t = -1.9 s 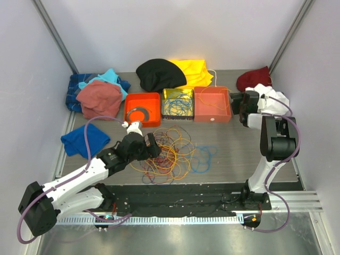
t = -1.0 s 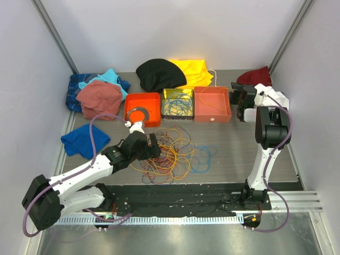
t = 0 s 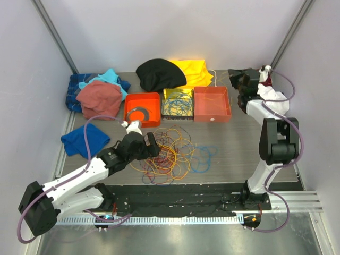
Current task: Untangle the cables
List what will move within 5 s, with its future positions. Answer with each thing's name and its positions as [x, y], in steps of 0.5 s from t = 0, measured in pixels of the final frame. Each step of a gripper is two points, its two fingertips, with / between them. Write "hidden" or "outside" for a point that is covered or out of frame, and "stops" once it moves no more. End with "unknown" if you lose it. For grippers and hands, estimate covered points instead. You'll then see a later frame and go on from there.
thin orange cable: [218, 92] [216, 97] [214, 104] [213, 106] [213, 104] [214, 101] [212, 99] [209, 100] stops
robot's left gripper: [144, 151]/[160, 148] [143, 154]/[158, 151] [143, 154]/[157, 151] [142, 154]/[156, 151] [141, 154]/[155, 151] [140, 154]/[155, 151] stops
robot's right gripper: [229, 72]/[229, 72] [220, 69]/[220, 69] [215, 87]/[215, 87] [213, 97]/[213, 97] [213, 82]/[213, 82] [214, 75]/[214, 75] [213, 92]/[213, 92] [209, 99]/[209, 99] [213, 100]/[213, 100] [208, 99]/[213, 100] [214, 98]/[221, 100]

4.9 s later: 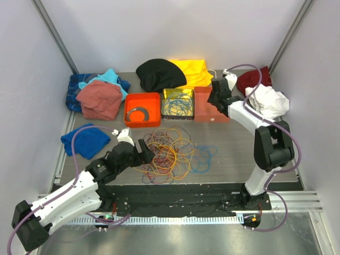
thin yellow cable: [165, 154] [165, 154] [165, 154] [165, 154] [165, 154] [160, 119] [163, 98] [173, 88] [193, 84] [210, 79] [214, 80]
robot's left gripper: [139, 156]/[153, 153] [139, 156]/[153, 154] [135, 150]/[151, 147] [140, 153]/[155, 149] [153, 162]/[156, 162] [150, 120]/[150, 120] [146, 79]/[146, 79] [161, 85]/[161, 85] [196, 82]/[196, 82] [203, 67]/[203, 67] [209, 67]/[209, 67]
robot's right gripper: [213, 99]/[220, 101] [216, 94]/[216, 94] [183, 116]/[186, 116] [173, 146]/[180, 143] [179, 141]/[187, 139] [189, 136]/[196, 134] [187, 136]/[195, 133] [203, 119]/[211, 118] [241, 123]/[249, 126] [244, 129]/[252, 132] [244, 130]/[252, 133]

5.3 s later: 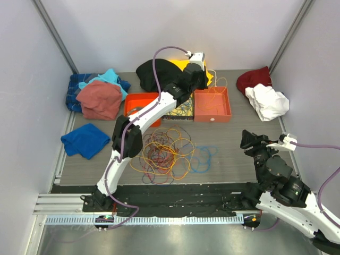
thin yellow cable: [214, 90] [215, 97] [213, 98] stops
long yellow cable: [158, 159] [158, 159] [158, 159] [158, 159] [158, 159] [158, 159] [158, 159] [158, 159] [156, 158] [151, 146] [157, 122]
robot's left gripper: [207, 79]/[207, 79] [205, 95]/[205, 95] [201, 97]/[213, 98] [186, 86]/[205, 87] [159, 137]/[176, 136] [142, 147]/[156, 144] [137, 162]/[148, 159] [143, 160]/[150, 158] [144, 158]/[144, 158] [131, 129]/[132, 129] [153, 83]/[153, 83]
robot's right gripper: [244, 130]/[252, 133] [244, 130]/[252, 133] [243, 130]/[251, 133] [242, 131]/[250, 134] [226, 136]/[234, 138] [211, 139]/[218, 140] [204, 141]/[211, 141] [207, 140]/[213, 141] [207, 140]/[213, 141] [205, 139]/[211, 140] [206, 131]/[213, 132]

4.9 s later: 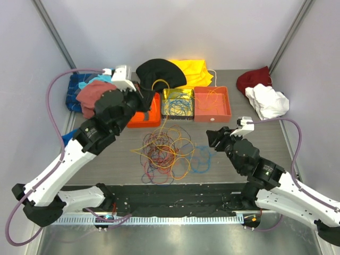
long yellow cable: [156, 126] [161, 103] [163, 99] [165, 99] [168, 99] [168, 87] [180, 77] [200, 84] [208, 88] [208, 86] [209, 85]
robot's left gripper: [153, 91]/[153, 91] [150, 57]/[151, 57] [156, 55]/[156, 55] [160, 57]/[160, 57] [162, 60]/[163, 60] [150, 65]/[150, 65] [143, 99]/[144, 99] [141, 111]/[159, 110] [136, 119]/[156, 117] [125, 141]/[142, 137] [124, 148]/[141, 143]
robot's right gripper: [207, 131]/[215, 131] [191, 134]/[200, 133] [165, 150]/[174, 144] [156, 138]/[167, 131] [147, 128]/[159, 121] [165, 110]/[165, 110] [219, 52]/[219, 52] [213, 49]/[213, 49] [224, 41]/[224, 41] [224, 37]/[224, 37] [218, 40]/[218, 40]

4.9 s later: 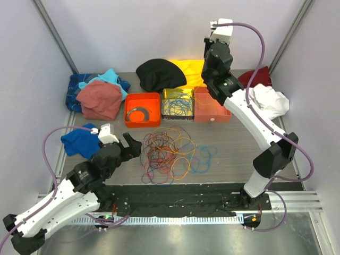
long yellow cable: [208, 84] [212, 88] [216, 91] [216, 96] [219, 96] [224, 93] [219, 94] [217, 95] stops
robot's left gripper: [124, 147]/[141, 142] [125, 149]/[142, 145] [127, 151]/[144, 147] [129, 152]/[146, 148] [130, 152]/[147, 148] [132, 151]/[149, 148] [133, 152]/[149, 148] [132, 152]/[148, 149] [132, 154]/[149, 150] stops
robot's right gripper: [219, 39]/[219, 39] [217, 42]/[217, 42] [217, 62]/[217, 62] [218, 75]/[218, 75] [221, 83]/[221, 83] [230, 68]/[230, 68] [225, 73]/[225, 73] [216, 71]/[216, 71] [214, 93]/[214, 93] [204, 99]/[204, 99] [196, 98]/[197, 98]

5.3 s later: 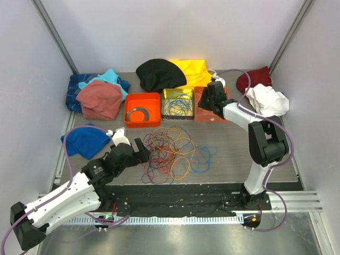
robot's left gripper: [133, 155]/[149, 151] [132, 154]/[149, 151] [132, 153]/[150, 149] [134, 151]/[152, 148] [137, 148]/[154, 145] [136, 150]/[154, 147] [136, 151]/[154, 148] [136, 151]/[154, 148] stops
robot's right gripper: [199, 104]/[205, 105] [206, 103]/[215, 105] [193, 136]/[203, 134] [200, 129]/[213, 128] [232, 70]/[237, 74] [214, 72]/[224, 79] [209, 71]/[217, 77] [212, 81]/[212, 81] [214, 85]/[214, 85] [209, 99]/[215, 103] [213, 83]/[220, 88]

